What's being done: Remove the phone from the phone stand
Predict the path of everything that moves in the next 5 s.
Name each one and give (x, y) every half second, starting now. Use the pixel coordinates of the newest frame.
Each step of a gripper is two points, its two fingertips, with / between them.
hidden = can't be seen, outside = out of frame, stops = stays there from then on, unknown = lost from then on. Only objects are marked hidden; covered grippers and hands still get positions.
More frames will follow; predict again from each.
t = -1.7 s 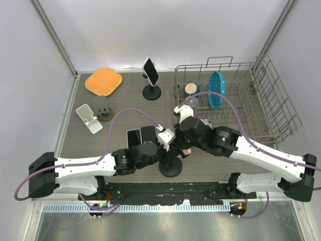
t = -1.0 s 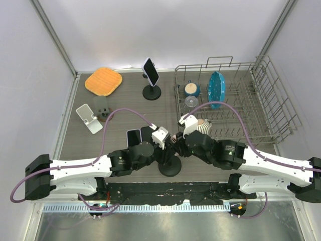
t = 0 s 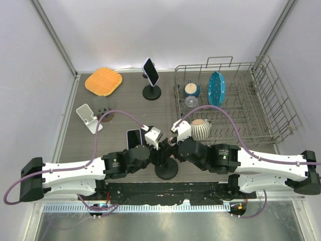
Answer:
pink phone: (174, 146) (176, 146) (185, 141) (186, 141) (183, 143) (181, 146) (180, 147) (180, 147) (180, 147) (177, 147) (176, 141)
black round-base phone stand: (167, 160) (169, 161) (167, 160) (156, 146) (143, 128) (130, 110) (125, 101) (122, 95) stops
robot's left gripper: (166, 149)/(170, 151) (166, 149)/(171, 152) (162, 149)/(166, 152) (159, 147)/(163, 149) (153, 138)/(158, 141) (127, 104)/(133, 105) (115, 82)/(119, 81) (114, 84)/(119, 83) (110, 82)/(122, 80) (114, 78)/(133, 77) (125, 108)/(144, 112)
robot's right gripper: (174, 147)/(176, 146) (177, 149)/(180, 148) (183, 143)/(185, 142) (189, 141)/(192, 140) (191, 142)/(193, 141) (186, 146)/(189, 145) (183, 149)/(185, 147) (183, 149)/(186, 147) (184, 149)/(186, 148) (180, 149)/(183, 147) (177, 145)/(179, 144)

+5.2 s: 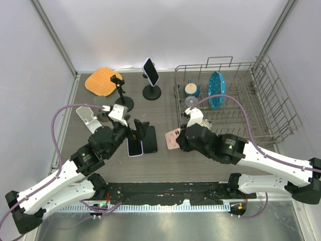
pink phone: (176, 139) (168, 132) (161, 131) (160, 131) (158, 132) (151, 131) (134, 130) (119, 133) (119, 138) (119, 143) (120, 144)
robot's left gripper: (131, 115)/(149, 122) (149, 136)/(164, 151) (155, 130)/(168, 142) (159, 133)/(163, 135) (160, 136)/(161, 137) (148, 130)/(149, 131) (131, 130)/(132, 129) (115, 135)/(116, 135) (120, 140)/(121, 140) (114, 143)/(125, 138) (112, 146)/(126, 139)
robot's right gripper: (178, 140)/(180, 139) (170, 132)/(172, 132) (164, 131)/(166, 132) (164, 131)/(166, 132) (165, 126)/(173, 129) (183, 116)/(194, 118) (209, 117)/(223, 119) (218, 123)/(234, 125) (225, 123)/(240, 126) stops

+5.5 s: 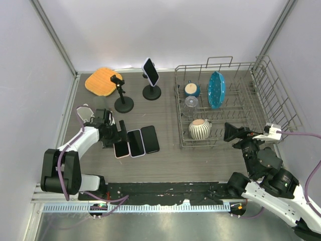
pink phone: (121, 145) (127, 144) stops
black round-base phone stand: (151, 83) (151, 83) (151, 83) (151, 83) (151, 83) (151, 85) (152, 89) (166, 106) (167, 127) (160, 142) (158, 157)
lavender phone: (150, 72) (150, 72) (150, 72) (150, 72) (151, 72) (152, 73) (155, 78) (170, 95) (171, 116) (165, 131) (167, 146)
lavender-edged phone: (136, 143) (142, 142) stops
black phone: (150, 140) (156, 138) (157, 137) (157, 137) (157, 137) (157, 137) (157, 137) (157, 137) (157, 137) (157, 137) hidden
robot's left gripper: (115, 146)/(130, 141) (121, 146)/(136, 141) (122, 137)/(138, 134) (129, 93)/(146, 91) (137, 67)/(152, 66) (148, 68)/(152, 68) (150, 71)/(152, 71) (166, 86)/(168, 87) (177, 120)/(179, 121) (160, 125)/(162, 126) (169, 142)/(171, 143)

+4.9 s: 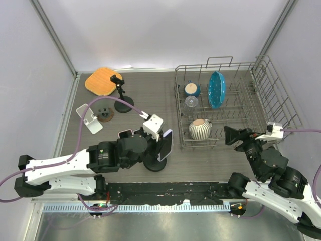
black round-base phone stand: (156, 156) (163, 160) (170, 157) (172, 158) (171, 158) (168, 156) (169, 158) (170, 159) (170, 158) stops
lavender phone: (165, 145) (173, 150) (175, 147) (175, 149) (173, 149) (170, 147) (172, 149) (173, 149) (174, 148) (175, 148) (178, 147)
robot's left gripper: (166, 137)/(167, 139) (173, 142)/(175, 143) (174, 139)/(176, 140) (162, 133)/(178, 141) (132, 126)/(149, 130) (145, 146)/(159, 152) (157, 148)/(169, 155) (155, 145)/(168, 152) (157, 144)/(170, 152) (155, 142)/(168, 150) (160, 145)/(171, 156)
robot's right gripper: (225, 126)/(239, 129) (222, 127)/(236, 129) (218, 127)/(232, 128) (203, 130)/(218, 129) (185, 137)/(199, 133) (176, 137)/(190, 132) (173, 138)/(186, 132) (180, 129)/(194, 123) (164, 144)/(177, 136) (171, 142)/(177, 139) (177, 140)/(179, 138)

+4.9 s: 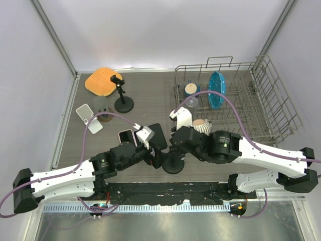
lavender phone: (178, 147) (178, 147) (179, 143) (180, 140) (182, 141) (182, 142) (181, 142) (181, 144) stops
robot's left gripper: (158, 144)/(170, 155) (168, 146)/(177, 155) (175, 149)/(175, 150) (176, 147)/(177, 148) (178, 149)/(179, 150) (178, 150)/(179, 151) (176, 148)/(177, 149) (173, 148)/(174, 149) (174, 152)/(175, 153) (166, 147)/(175, 154) (170, 145)/(177, 153)
robot's right gripper: (176, 140)/(179, 138) (177, 140)/(179, 139) (176, 139)/(181, 136) (177, 140)/(185, 136) (178, 138)/(187, 134) (177, 134)/(186, 131) (178, 134)/(180, 133) (176, 136)/(178, 136) (181, 139)/(184, 138) (181, 139)/(183, 138) (177, 140)/(179, 139)

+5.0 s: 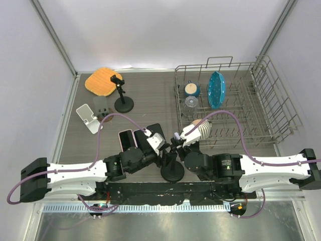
black round-base phone stand: (173, 163) (172, 161) (172, 161) (172, 164) (171, 164) (167, 166) (172, 164) (177, 162) (173, 160) (168, 159) (167, 158)
robot's left gripper: (170, 145)/(177, 153) (174, 148)/(174, 149) (173, 149)/(173, 150) (174, 153)/(175, 153) (174, 154)/(174, 154) (172, 152)/(172, 152) (168, 151)/(174, 157) (168, 145)/(177, 157) (166, 144)/(175, 156) (163, 144)/(172, 155) (168, 147)/(171, 151)
robot's right gripper: (177, 140)/(179, 139) (176, 139)/(179, 138) (176, 142)/(179, 140) (179, 142)/(182, 142) (181, 142)/(184, 142) (181, 140)/(183, 140) (181, 138)/(183, 138) (176, 138)/(178, 137) (173, 142)/(175, 140) (167, 142)/(169, 140) (168, 142)/(170, 140)

